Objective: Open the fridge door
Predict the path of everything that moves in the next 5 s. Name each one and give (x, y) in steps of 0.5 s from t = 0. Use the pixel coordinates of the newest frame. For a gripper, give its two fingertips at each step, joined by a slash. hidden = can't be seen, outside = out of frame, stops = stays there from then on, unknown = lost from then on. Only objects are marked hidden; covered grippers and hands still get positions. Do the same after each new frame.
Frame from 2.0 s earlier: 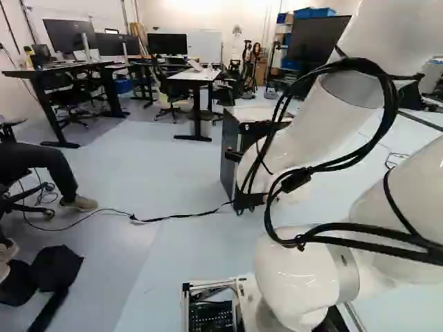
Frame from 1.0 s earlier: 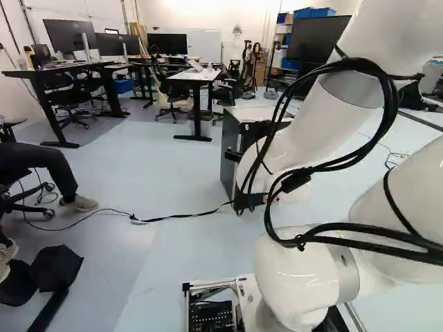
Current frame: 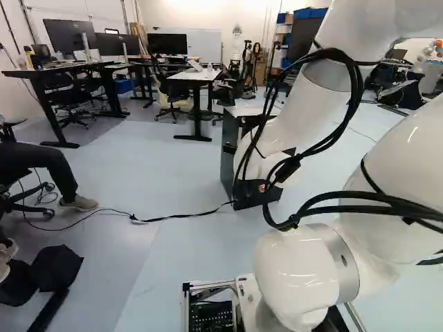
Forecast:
robot gripper: (239, 140)/(273, 143) (237, 138)/(269, 140) (234, 136)/(264, 139) (233, 136)/(260, 139) (233, 136)/(258, 140) (233, 136)/(257, 141) (234, 135)/(255, 141) (234, 135)/(254, 141) stops

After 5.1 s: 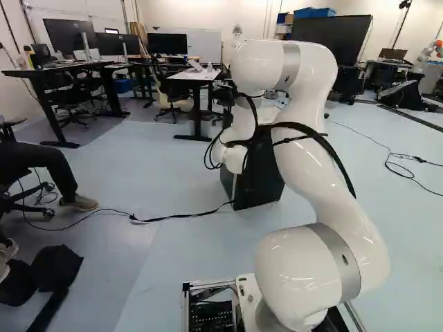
black mini fridge door: (265, 165) (265, 165) (265, 165) (265, 165) (265, 165) (265, 165) (266, 165) (271, 171) (277, 176) (282, 181) (284, 182)
long black cable: (119, 212) (119, 212) (119, 212) (119, 212) (119, 212) (119, 212) (119, 212) (121, 213) (124, 214) (127, 214) (129, 214)
robot gripper: (235, 132)/(251, 140) (235, 131)/(251, 139) (236, 131)/(251, 138) (238, 130)/(250, 138) (240, 131)/(249, 137) (241, 132)/(248, 137) (243, 133)/(248, 138) (255, 142)/(260, 147) (269, 152)/(274, 156) (281, 160)/(287, 164) (286, 161)/(291, 166)

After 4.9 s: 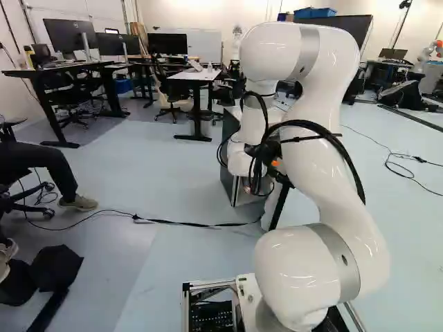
black mini fridge door: (284, 182) (285, 183) (294, 184) (298, 185) (299, 185) (302, 185) (305, 185) (309, 184) (313, 183) stops
long black cable: (129, 214) (129, 214) (135, 216) (137, 216) (138, 217) (140, 217) (142, 218) (146, 219) (150, 221) stops
robot gripper: (284, 161)/(290, 166) (290, 160)/(296, 165) (304, 162)/(310, 167) (309, 163)/(314, 167) (310, 161)/(315, 166) (315, 159)/(321, 164) (321, 156)/(327, 161) (328, 152)/(334, 157) (336, 147)/(342, 152) (341, 145)/(347, 149) (338, 147)/(344, 152)

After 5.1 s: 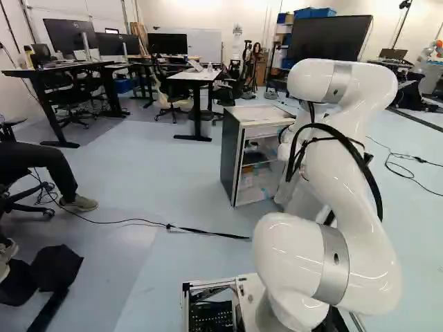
robot gripper: (338, 148)/(343, 153) (332, 152)/(337, 157) (326, 155)/(331, 160) (320, 157)/(325, 162) (317, 157)/(323, 162) (314, 156)/(321, 161) (308, 155)/(315, 160) (295, 152)/(305, 157) (276, 149)/(293, 154) (257, 146)/(283, 151) (246, 146)/(279, 149)

